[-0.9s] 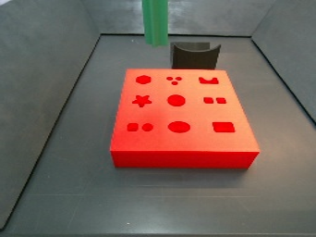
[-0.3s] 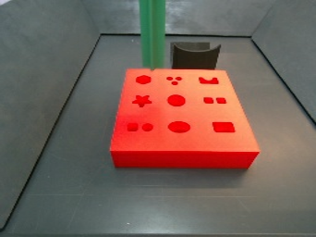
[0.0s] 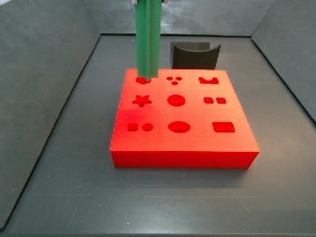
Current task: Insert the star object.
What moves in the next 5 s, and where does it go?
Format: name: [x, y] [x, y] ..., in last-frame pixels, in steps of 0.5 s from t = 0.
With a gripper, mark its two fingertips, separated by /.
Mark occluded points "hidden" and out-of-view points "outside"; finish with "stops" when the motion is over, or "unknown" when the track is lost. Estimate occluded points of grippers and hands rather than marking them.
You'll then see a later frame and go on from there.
green star peg: [148, 36] [147, 38] [147, 43] [146, 50] [144, 56] [142, 59] [142, 60] [141, 60] [142, 59] [139, 60] [139, 59]
gripper: outside/[134, 2] [158, 6]/[133, 9] [157, 30]/[134, 34] [156, 32]/[132, 38] [152, 42]/[130, 47] [151, 43]/[129, 48] [151, 43]/[128, 47] [153, 42]/[130, 46] [151, 43]/[128, 46] [149, 44]/[125, 47] [148, 43]/[125, 47]

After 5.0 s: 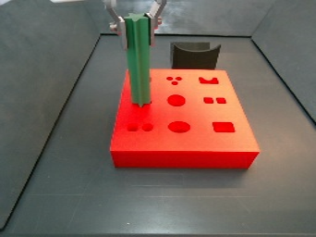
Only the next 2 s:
green star peg: [139, 59] [139, 63] [137, 72] [135, 82] [132, 87]
red block with shaped holes: [181, 119] [180, 119] [177, 119] [173, 120] [170, 121]
gripper: [148, 43]/[125, 47] [148, 47]/[125, 50] [147, 55]/[125, 58] [143, 71]/[122, 73] [141, 76]/[119, 78]

